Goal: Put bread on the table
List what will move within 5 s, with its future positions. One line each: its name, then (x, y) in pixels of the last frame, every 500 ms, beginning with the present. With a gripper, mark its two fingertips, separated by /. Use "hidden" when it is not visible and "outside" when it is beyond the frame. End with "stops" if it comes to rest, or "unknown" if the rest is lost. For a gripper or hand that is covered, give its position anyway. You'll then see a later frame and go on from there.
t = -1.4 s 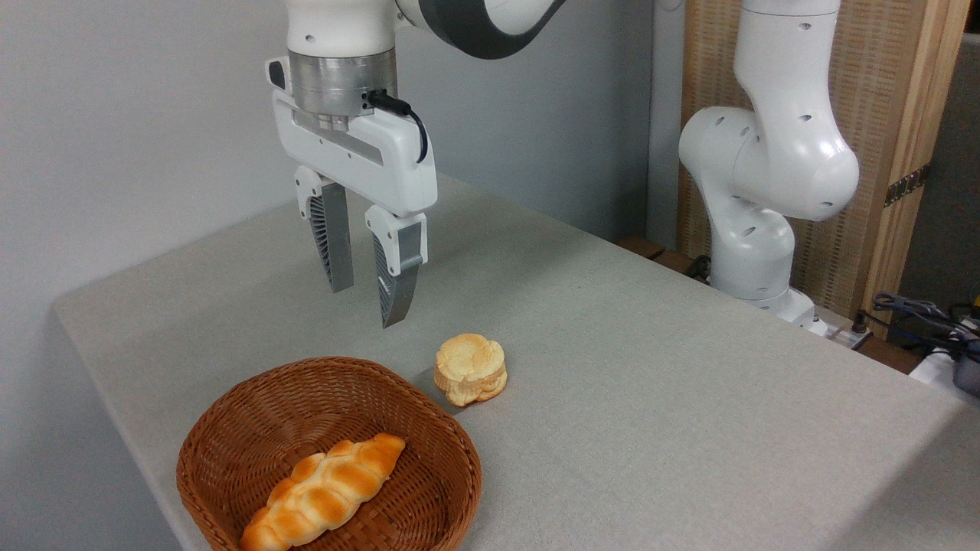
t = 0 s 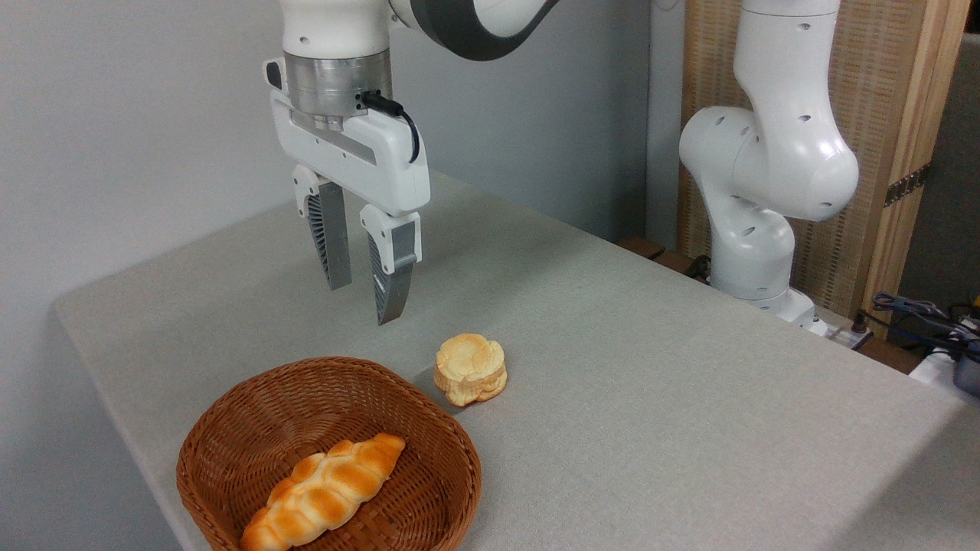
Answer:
braided bread loaf: (323, 491) (323, 491) (323, 491) (323, 491) (323, 491) (323, 491) (323, 493) (322, 494) (315, 461) (369, 378) (467, 326)
robot gripper: (340, 286)/(389, 321) (340, 287)/(390, 322) (340, 288)/(390, 323) (329, 348)/(382, 385) (319, 408)/(373, 446) (308, 468)/(364, 508) (311, 466)/(355, 501) (312, 464)/(348, 494) (309, 427)/(343, 453) (364, 349)/(395, 370) (456, 305)/(487, 320)

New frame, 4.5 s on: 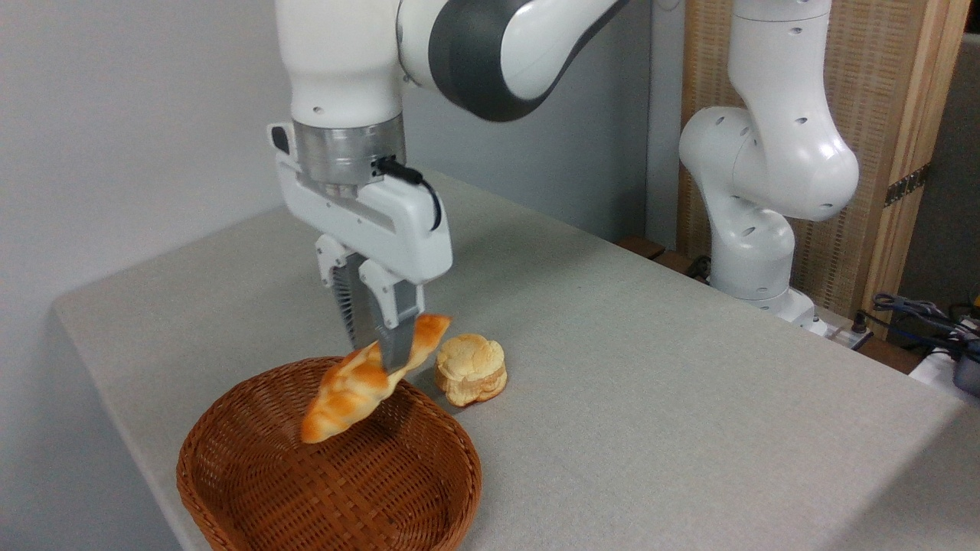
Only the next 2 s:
braided bread loaf: (369, 378) (467, 326) (484, 332) (536, 402) (565, 424)
robot gripper: (364, 349)/(395, 370) (456, 305)/(487, 320) (472, 312)/(505, 328) (447, 302)/(500, 334) (384, 294)/(433, 329)

